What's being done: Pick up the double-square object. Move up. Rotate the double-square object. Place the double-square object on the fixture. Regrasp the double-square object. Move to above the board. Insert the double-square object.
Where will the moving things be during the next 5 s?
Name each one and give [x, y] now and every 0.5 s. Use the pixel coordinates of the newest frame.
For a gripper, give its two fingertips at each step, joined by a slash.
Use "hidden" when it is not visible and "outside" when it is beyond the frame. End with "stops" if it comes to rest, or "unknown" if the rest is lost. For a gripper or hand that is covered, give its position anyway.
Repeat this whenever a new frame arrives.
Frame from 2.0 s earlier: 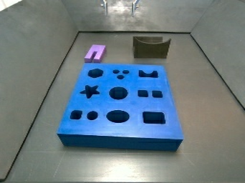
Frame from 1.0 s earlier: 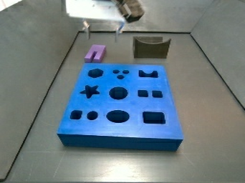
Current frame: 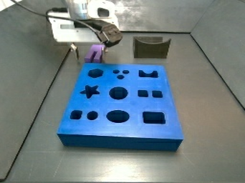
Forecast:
purple double-square block: [95, 53] [91, 53] [90, 52] [89, 47] [88, 40] [90, 34] [95, 30] [101, 26] [106, 25] [109, 26] [111, 27]
gripper: [103, 59]/[80, 59] [97, 61]/[87, 61] [95, 59]/[85, 60] [95, 58]/[84, 59] [94, 51]/[84, 51] [95, 39]/[84, 40] [105, 34]/[95, 35] [107, 31]/[97, 31] [106, 32]/[98, 31] [105, 33]/[99, 30] [104, 33]/[100, 30]

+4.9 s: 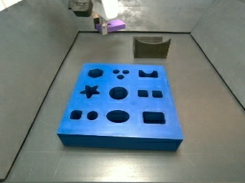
purple double-square block: [111, 26] [113, 28] [113, 30] [111, 31] [109, 33] [105, 34] [101, 35] [99, 38] [99, 46] [100, 50] [100, 50]
gripper: [104, 33]/[100, 30] [103, 34]/[101, 30] [101, 34]/[103, 30] [99, 34]/[104, 30] [98, 33]/[106, 30] [97, 33]/[106, 31] [97, 32]/[107, 31] [97, 34]/[106, 34] [97, 43]/[107, 42] [93, 46]/[113, 45] [92, 37]/[113, 35]

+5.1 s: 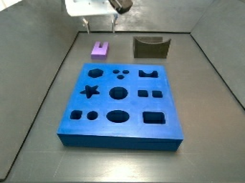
gripper: [92, 34]/[113, 33] [90, 26]/[112, 23] [91, 30]/[111, 25] [93, 31]/[108, 24] [96, 32]/[105, 23] [100, 32]/[102, 23] [104, 32]/[98, 24] [107, 31]/[95, 25] [110, 30]/[92, 26] [112, 28]/[91, 27] [112, 28]/[90, 29]

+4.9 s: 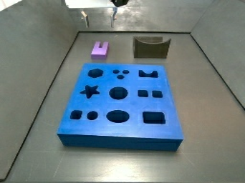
purple double-square block: [100, 50] [100, 50] [100, 50] [100, 50] [99, 44] [98, 35] [97, 24] [96, 12] [94, 1] hidden hidden
gripper: [112, 27]/[90, 28] [111, 35]/[90, 35] [112, 43]/[91, 43] [108, 48]/[96, 48] [107, 42]/[98, 42] [106, 32]/[97, 32] [106, 24]/[97, 24] [105, 11]/[95, 12] outside outside outside

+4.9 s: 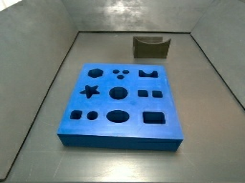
purple double-square block: hidden hidden [132, 0] [140, 0] [146, 0] [150, 6] [152, 15] [154, 24] [154, 38] [154, 41] [154, 41]
gripper: outside [132, 0]/[121, 0] [139, 2]/[128, 1] [147, 2]/[136, 2] [153, 2]/[142, 2] [157, 2]/[146, 2] [157, 18]/[146, 18] [156, 35]/[146, 35] [161, 45]/[140, 44] [165, 32]/[142, 32] [168, 18]/[144, 17]

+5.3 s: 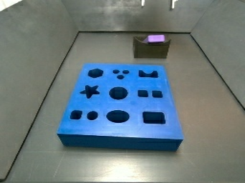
gripper: [171, 10]/[146, 8] [176, 2]/outside [175, 2]/outside [173, 1]/outside outside outside [169, 1]/[142, 0] [164, 20]/[140, 21] [162, 34]/[139, 35] [162, 41]/[140, 41] [158, 37]/[148, 37]

